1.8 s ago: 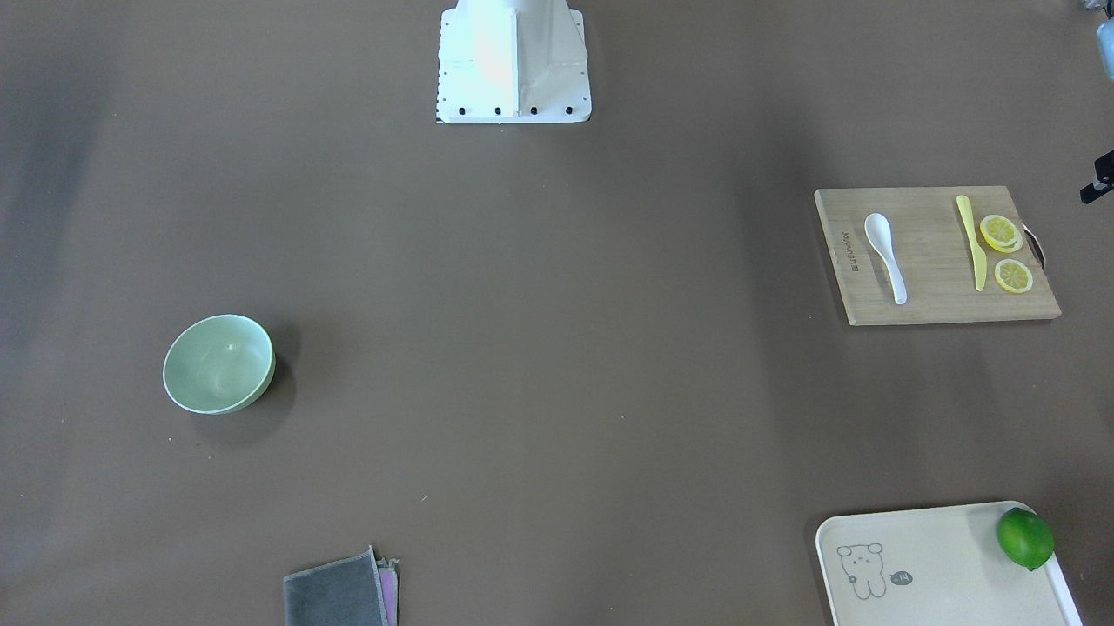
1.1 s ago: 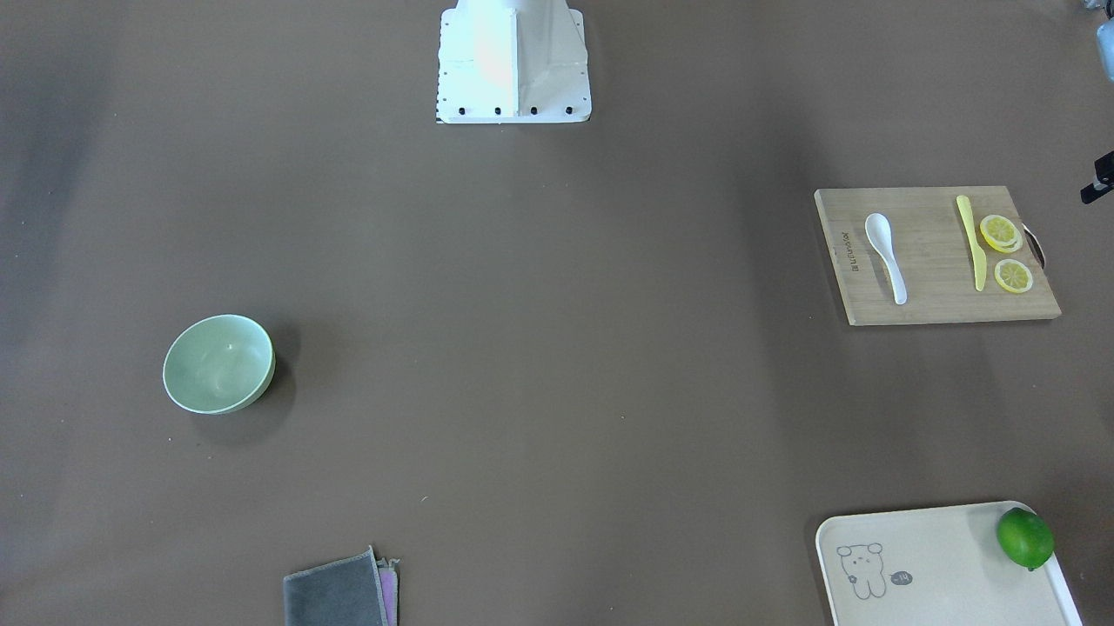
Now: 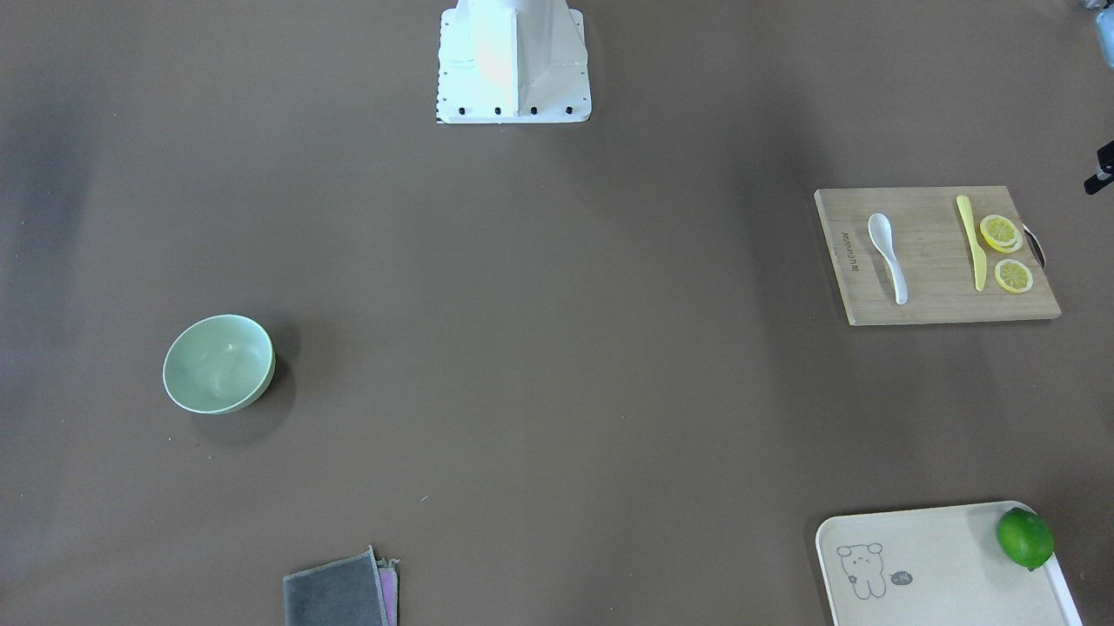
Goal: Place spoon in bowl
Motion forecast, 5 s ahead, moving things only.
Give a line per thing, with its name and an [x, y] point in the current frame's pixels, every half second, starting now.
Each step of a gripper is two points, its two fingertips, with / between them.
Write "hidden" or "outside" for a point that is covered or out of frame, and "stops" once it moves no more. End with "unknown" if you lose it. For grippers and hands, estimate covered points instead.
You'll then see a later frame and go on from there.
mint green bowl: [219, 363] [219, 363] [219, 363] [219, 363] [219, 363] [219, 363] [219, 363] [221, 363] [228, 361] [235, 360] [258, 350]
robot's left gripper: outside/[1091, 190] outside/[1102, 192] outside/[1101, 192] outside/[1098, 192] outside/[1093, 193] outside/[1081, 198] [1099, 225]/[1039, 213] [1092, 225]/[1032, 213] [1092, 222]/[1032, 210] [1077, 222]/[1021, 216] [1028, 226]/[977, 224]
robot's right gripper: outside outside outside outside outside [89, 266]/[24, 288] [173, 317]/[112, 332] [198, 346]/[143, 356] [201, 360]/[153, 368] [195, 365]/[175, 368] [210, 367]/[207, 367]

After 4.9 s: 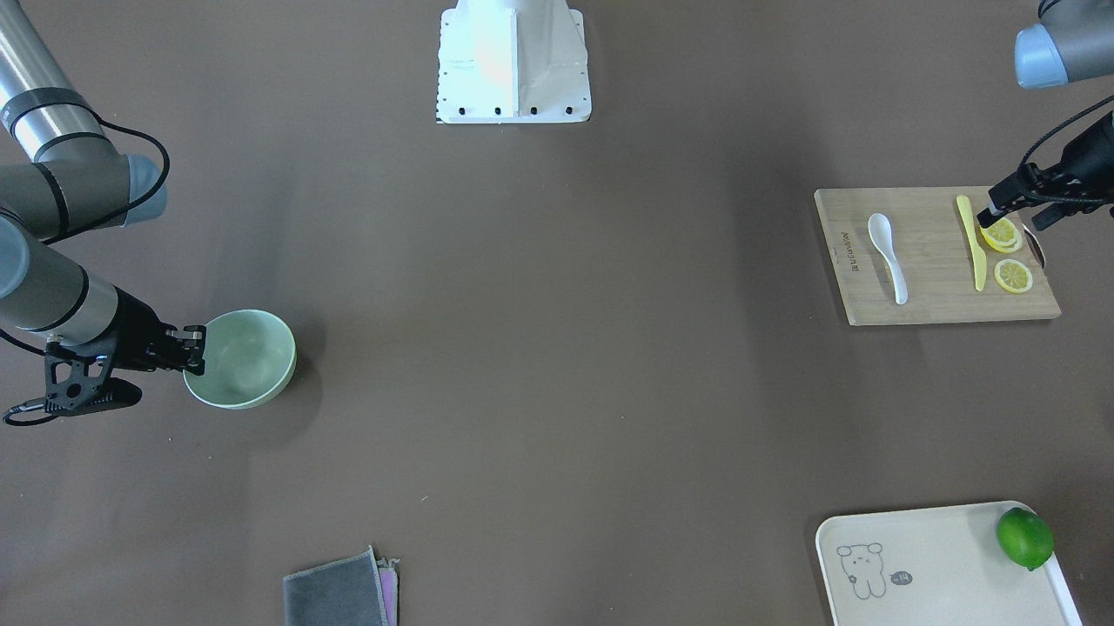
mint green bowl: [240, 358] [347, 309] [452, 260] [488, 237] [495, 233] [500, 231] stops
white spoon: [889, 254] [889, 254] [889, 254] [889, 254] [887, 254] [885, 254] [881, 253] [871, 245] [761, 240] [650, 234] [539, 228]
robot's left gripper: [1035, 226]/[983, 223] [990, 233]/[943, 232] [960, 248]/[913, 248] [932, 261]/[888, 261] [920, 273]/[878, 273] [908, 275]/[870, 275] [894, 276]/[878, 276] [873, 269]/[868, 269] [784, 266]/[779, 266] [634, 249]/[629, 249] [536, 248]/[531, 249]
robot's right gripper: [203, 368]/[200, 368] [299, 324]/[296, 325] [415, 267]/[413, 267] [454, 244]/[451, 244] [461, 237]/[458, 237] [466, 231]/[464, 232] [482, 225]/[453, 230] [488, 208]/[431, 217] [410, 228]/[350, 235] [282, 257]/[219, 268] [191, 261]/[125, 275]

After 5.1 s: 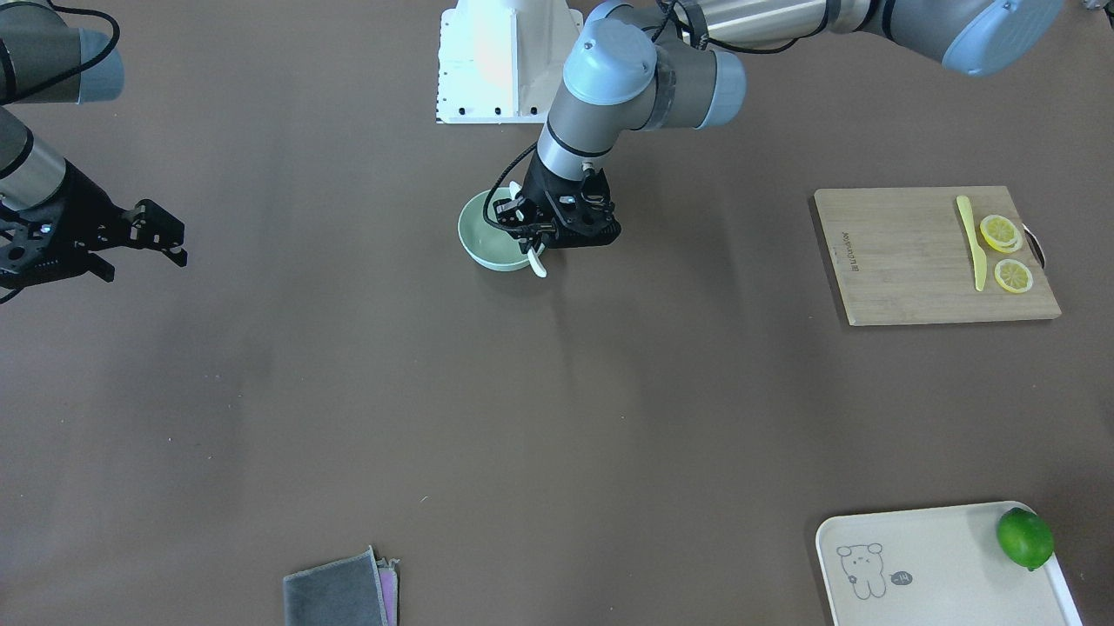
robot's left gripper: [531, 248]/[526, 248] [548, 246]/[513, 248] [686, 247]/[625, 241] [887, 255]/[822, 238] [1041, 225]/[975, 206] [1106, 205]/[1039, 192] outside/[1083, 202] outside/[1099, 208] outside/[1109, 203] stops
robot's right gripper: [185, 261]/[118, 275] [163, 259]/[96, 273] [125, 257]/[56, 272] [60, 255]/outside outside outside outside outside stops

